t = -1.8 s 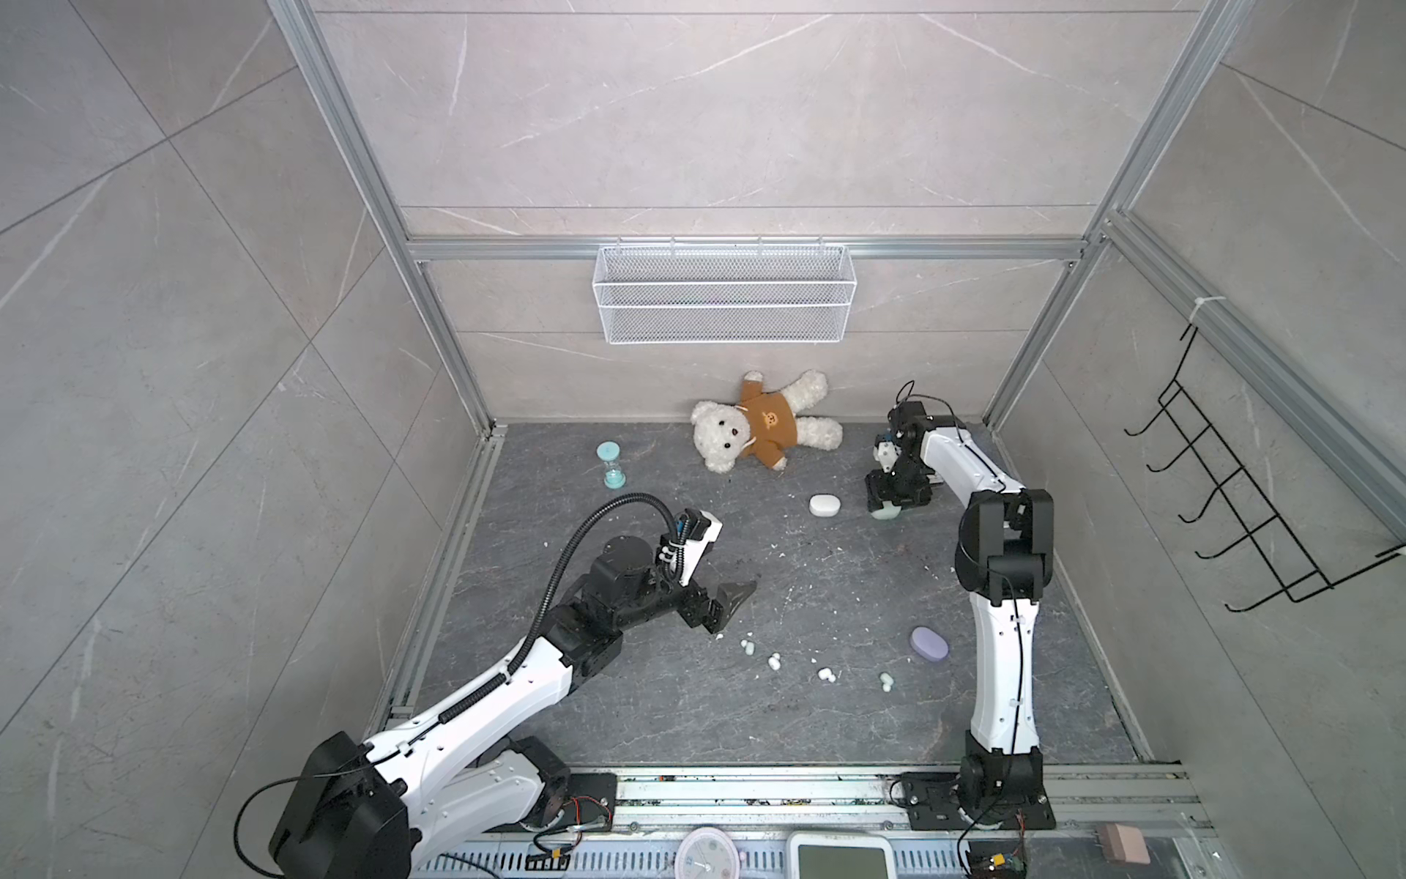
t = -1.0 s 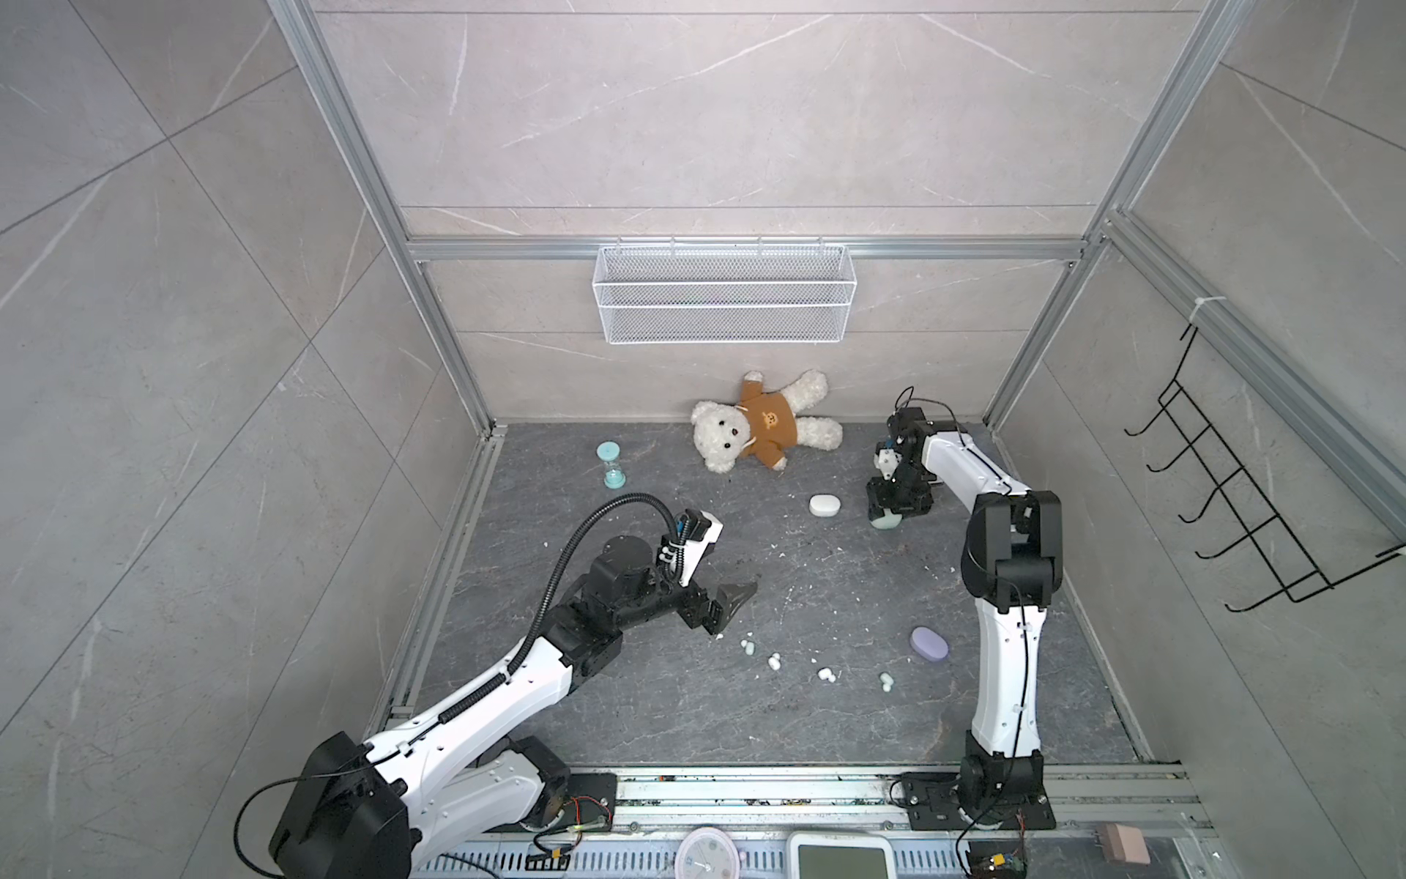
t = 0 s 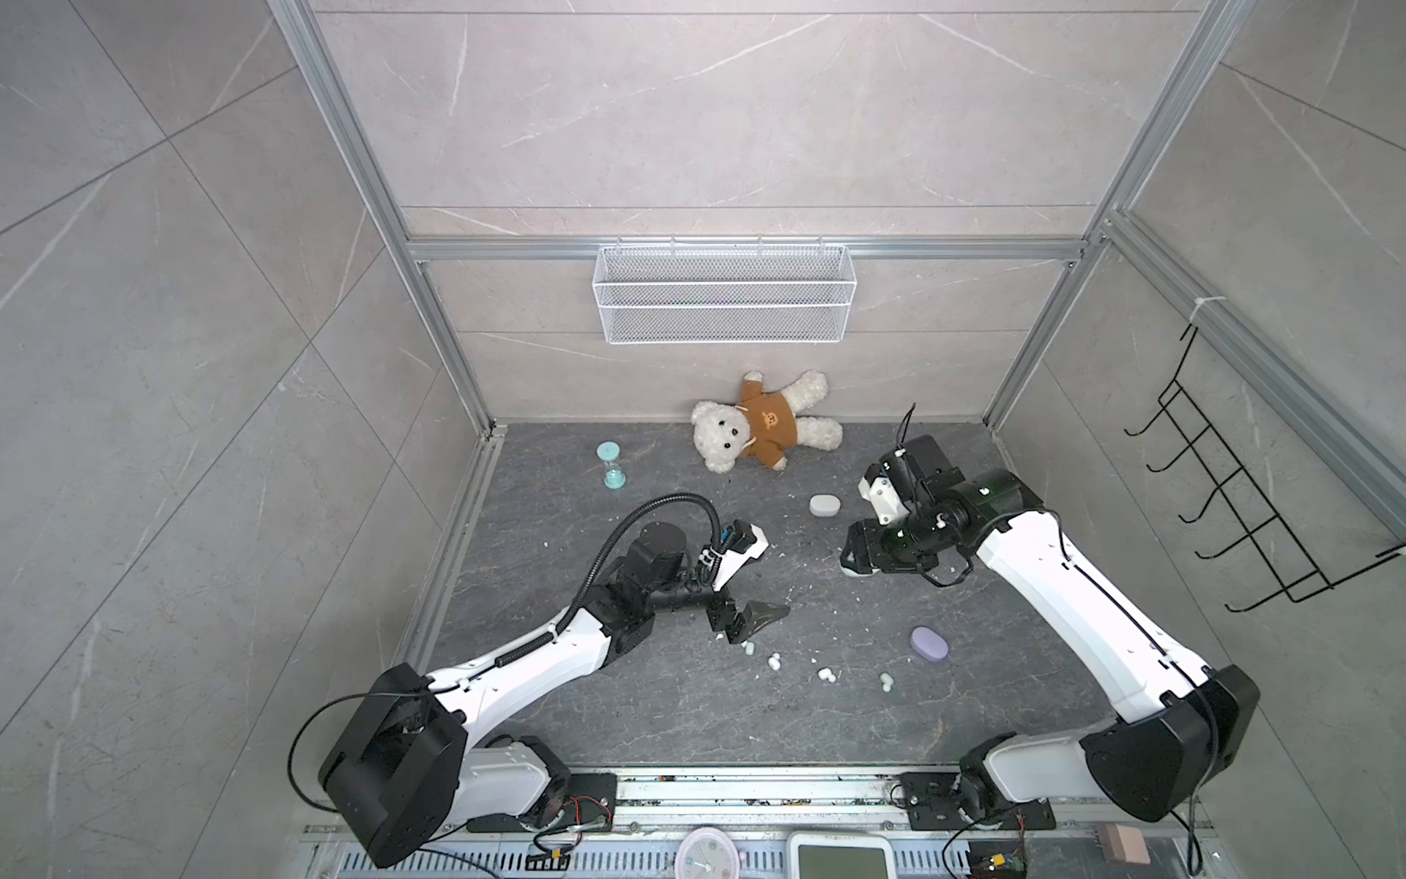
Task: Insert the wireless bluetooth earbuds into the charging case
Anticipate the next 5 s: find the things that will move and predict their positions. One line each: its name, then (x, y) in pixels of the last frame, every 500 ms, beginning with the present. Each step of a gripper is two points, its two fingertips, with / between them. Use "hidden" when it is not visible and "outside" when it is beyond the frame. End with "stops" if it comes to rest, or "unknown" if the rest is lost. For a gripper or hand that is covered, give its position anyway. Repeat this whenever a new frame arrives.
mint green charging case: (855, 567) (811, 585) (802, 586) stops
left gripper: (791, 609)/(778, 602) (824, 624)/(800, 598) (822, 614)/(803, 589) (822, 604)/(806, 582) (822, 604)/(806, 582) (823, 606)/(807, 584) (824, 607)/(808, 585) stops
right gripper: (841, 563)/(863, 571) (795, 578)/(817, 589) (788, 580)/(809, 591) (784, 580)/(804, 591) (784, 580)/(804, 591) (787, 581)/(807, 592) (789, 582)/(808, 593) (790, 581)/(808, 595) (792, 578)/(811, 597) (797, 575)/(819, 599) (809, 584)/(827, 606)

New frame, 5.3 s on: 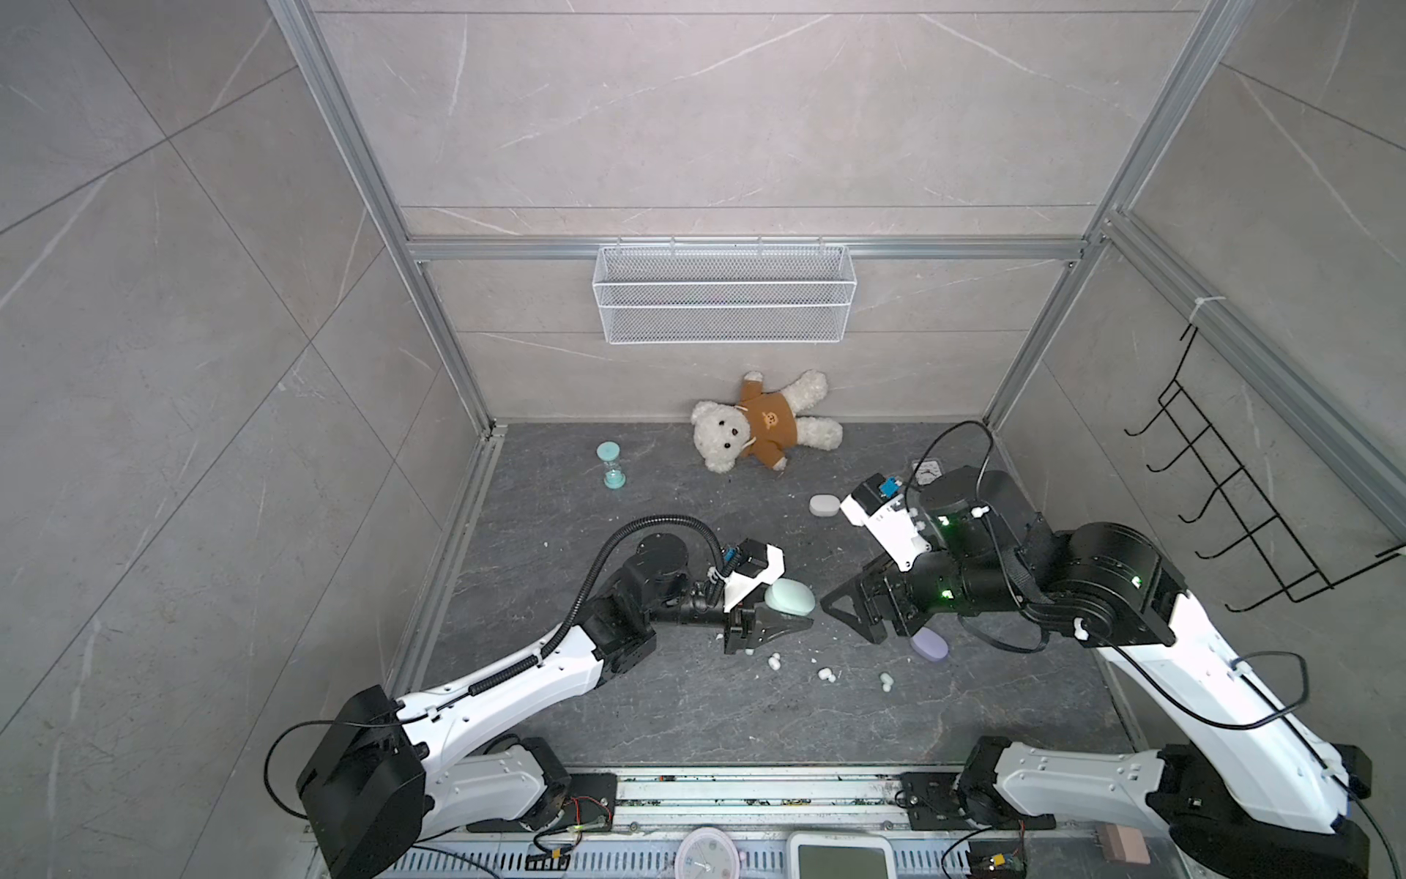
right gripper: (819, 600)/(826, 611) (801, 618)/(808, 627) (792, 618)/(797, 627) (790, 608)/(795, 617) (798, 586)/(802, 595) (797, 611)/(801, 618) (786, 606)/(791, 613) (796, 577)/(800, 586) (803, 574)/(808, 583) (822, 576)/(826, 584) (844, 601)/(849, 610)

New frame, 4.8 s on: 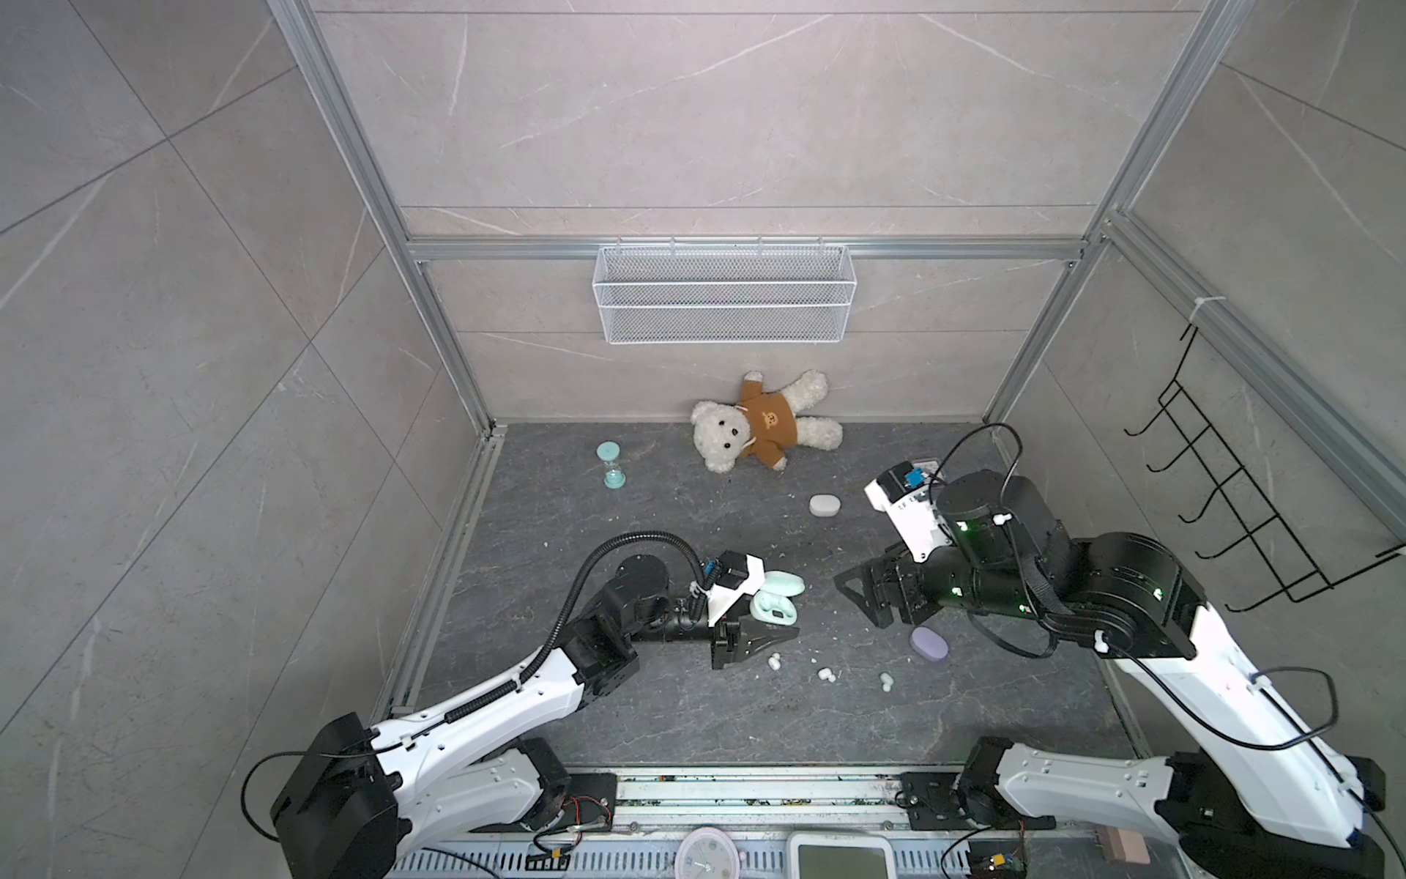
right gripper: (833, 578)/(837, 585) (854, 630)/(864, 641) (851, 653)/(878, 668) (851, 653)/(892, 677) (847, 653)/(890, 679) (844, 654)/(886, 681) (847, 653)/(888, 676) (854, 653)/(891, 670) (851, 666)/(881, 674) stops

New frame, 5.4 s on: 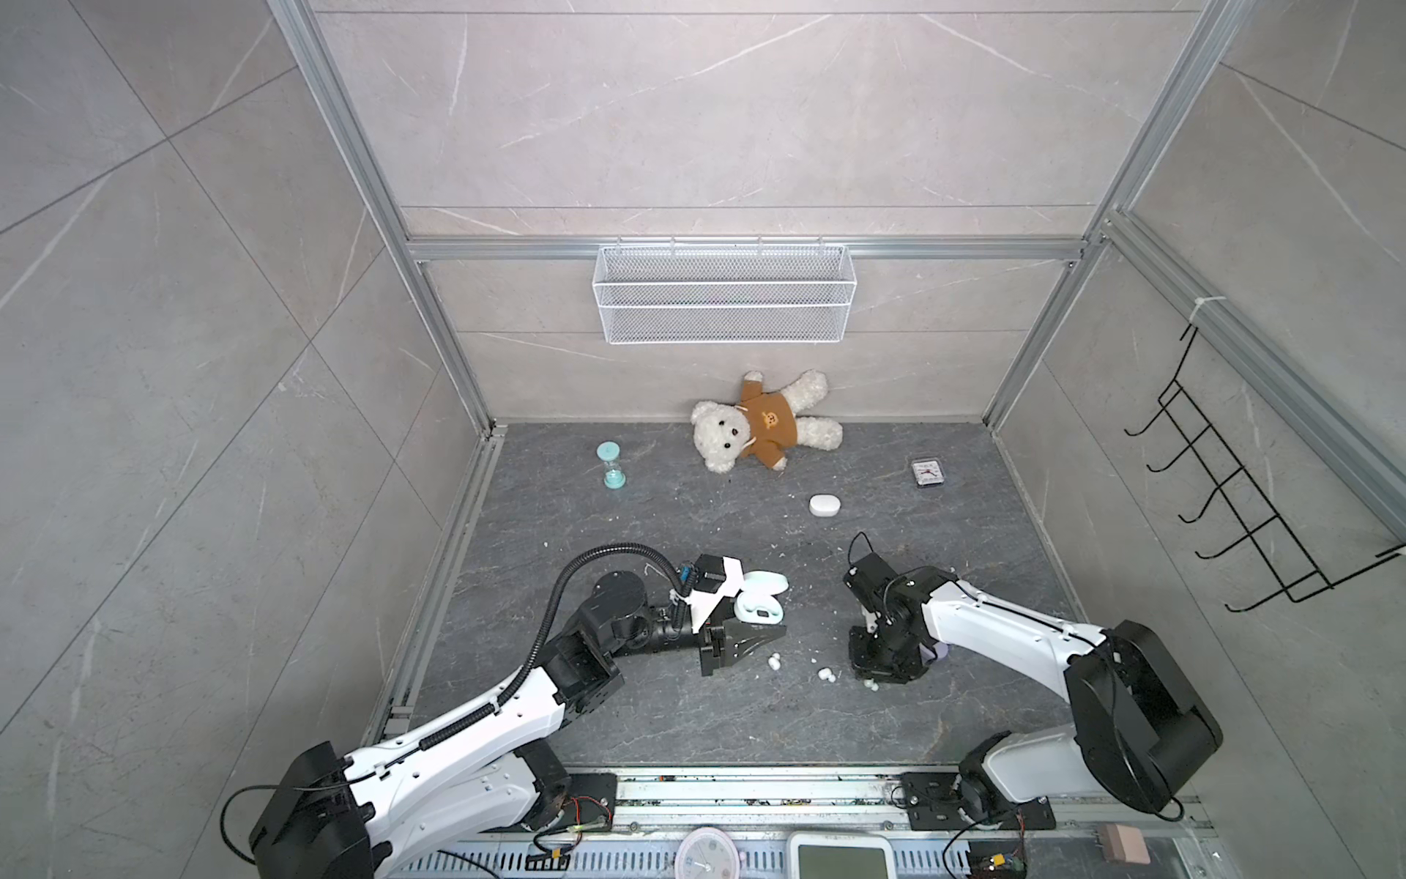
mint green charging case: (760, 598) (760, 598) (760, 598) (760, 598) (763, 596) (773, 585) (796, 555) (807, 541) stops
mint green earbud: (870, 683) (870, 683) (870, 683) (870, 683) (866, 665) (857, 612) (857, 565) (849, 549) (832, 557) (821, 557) (818, 556)
left gripper: (784, 628)/(773, 609) (784, 628)/(773, 609) (784, 628)/(773, 609) (784, 628)/(773, 609) (787, 627)/(776, 607) (798, 616)/(787, 596) (823, 587)/(811, 567) (836, 574)/(823, 554) stops
right gripper: (859, 677)/(877, 681) (860, 678)/(877, 681) (861, 679)/(877, 681) (861, 679)/(877, 681) (857, 660)/(871, 664) (848, 604)/(859, 614) (850, 550)/(857, 561) (844, 533)/(851, 543) (828, 543)/(835, 553) (817, 541)/(822, 552) (814, 540)/(818, 551)

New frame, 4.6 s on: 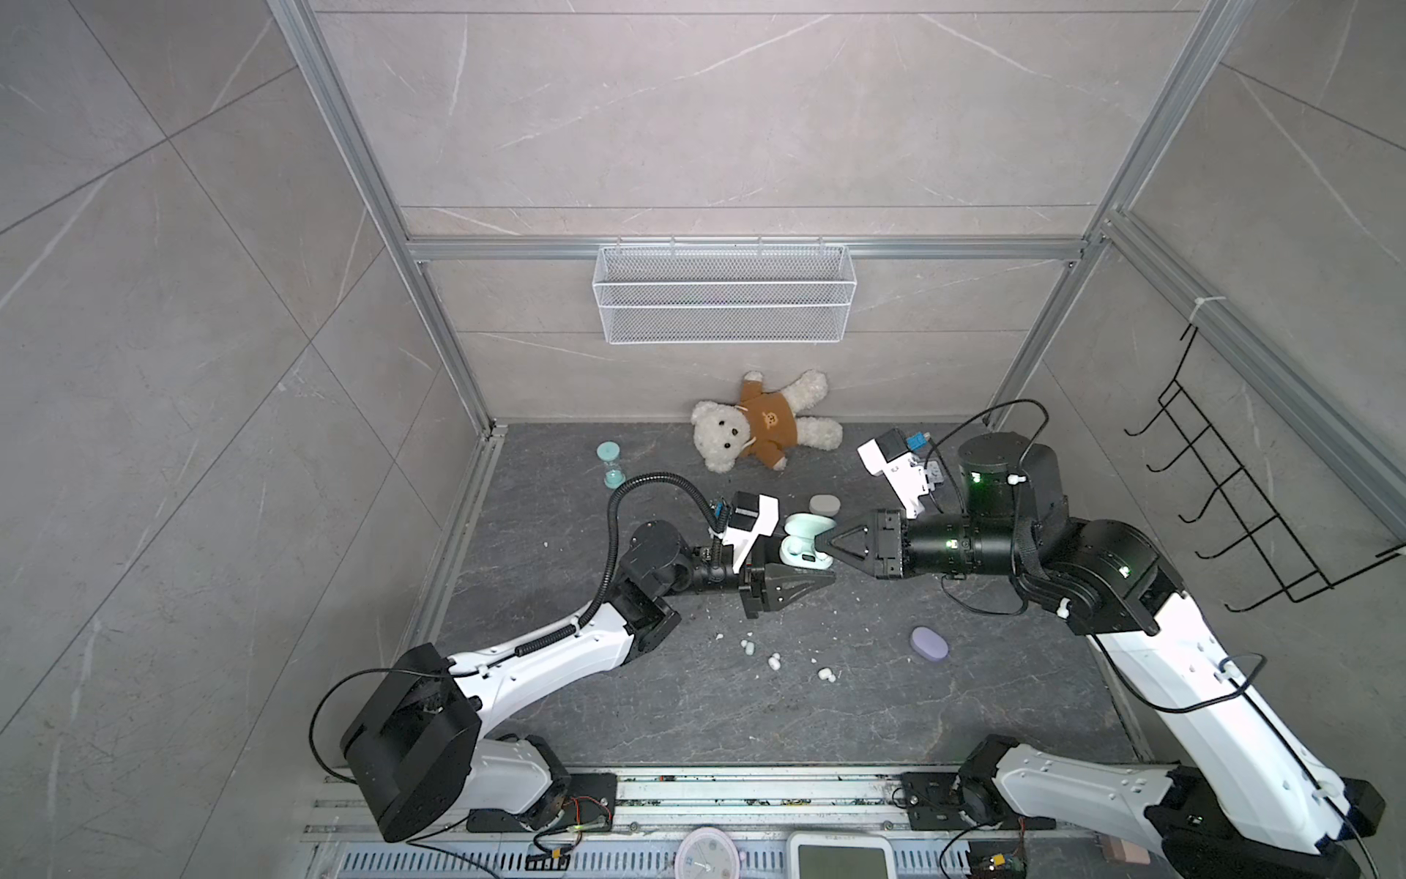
mint green charging case: (806, 541) (806, 540) (806, 539) (806, 538) (805, 538) (804, 538) (782, 552) (755, 568) (727, 585) stops
mint green earbud: (819, 556) (818, 556) (816, 556) (815, 555) (814, 555) (813, 554) (791, 566) (763, 582) (736, 598) stops
left gripper: (837, 576)/(824, 556) (836, 575)/(823, 555) (835, 574)/(822, 554) (834, 574)/(821, 554) (834, 574)/(820, 554) (833, 574)/(820, 554) (808, 587)/(796, 567) (778, 605)/(767, 583) (747, 622)/(738, 600) stops
right gripper: (815, 541)/(819, 552) (813, 540)/(818, 551) (811, 539)/(816, 550) (810, 538)/(815, 549) (809, 538)/(814, 549) (809, 538)/(813, 549) (797, 562)/(805, 574) (783, 591)/(794, 604) (769, 620)/(784, 635) (737, 646)/(752, 670) (730, 650)/(746, 677)

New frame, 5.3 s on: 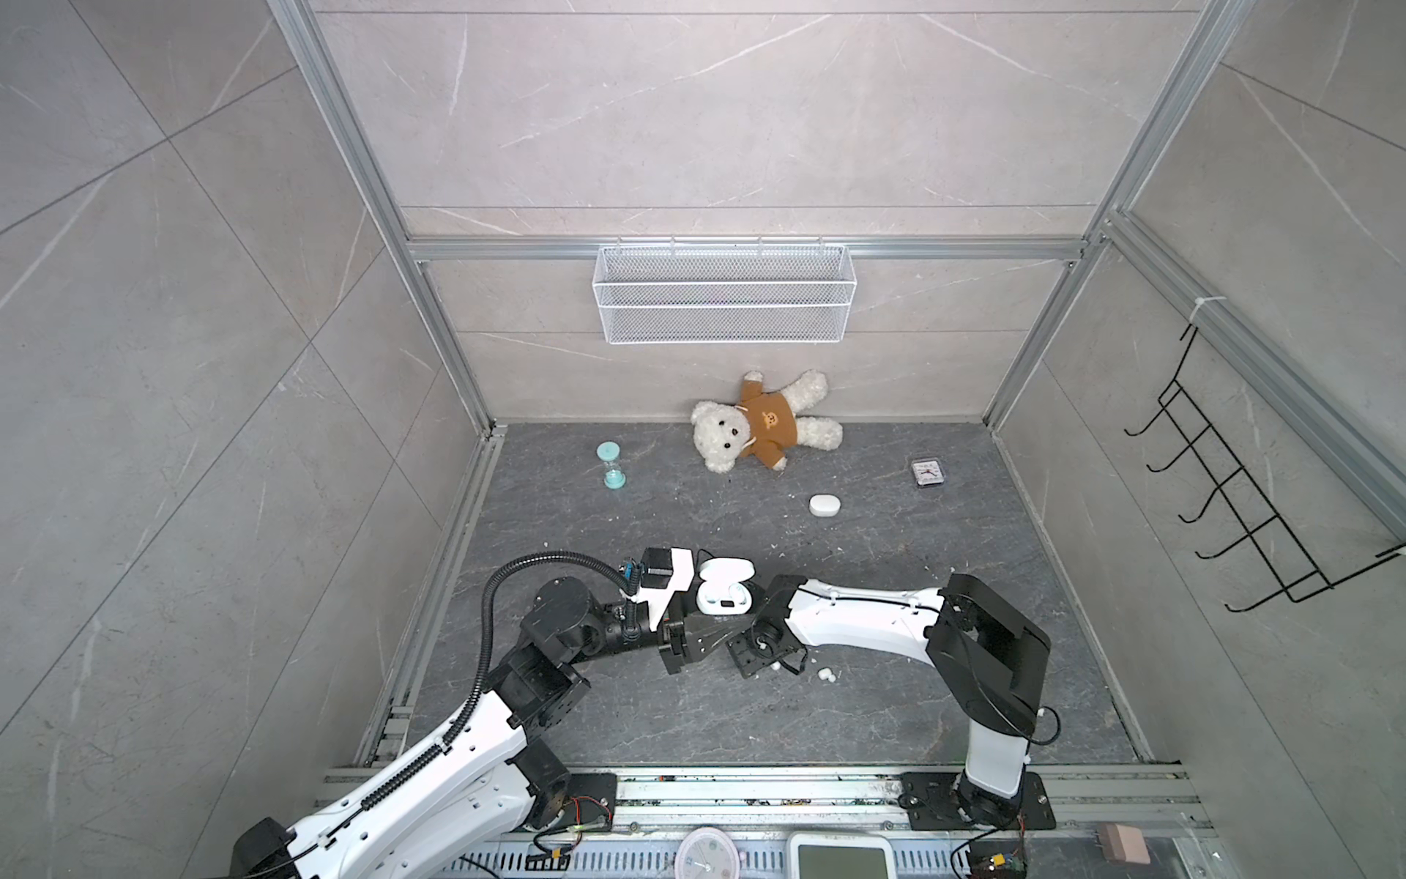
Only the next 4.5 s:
right gripper: (729, 650)/(745, 677) (735, 646)/(753, 671) (744, 640)/(761, 663) (748, 636)/(766, 658) (747, 633)/(764, 655) (745, 626)/(762, 637) (740, 620)/(762, 626) (740, 628)/(762, 635) stops

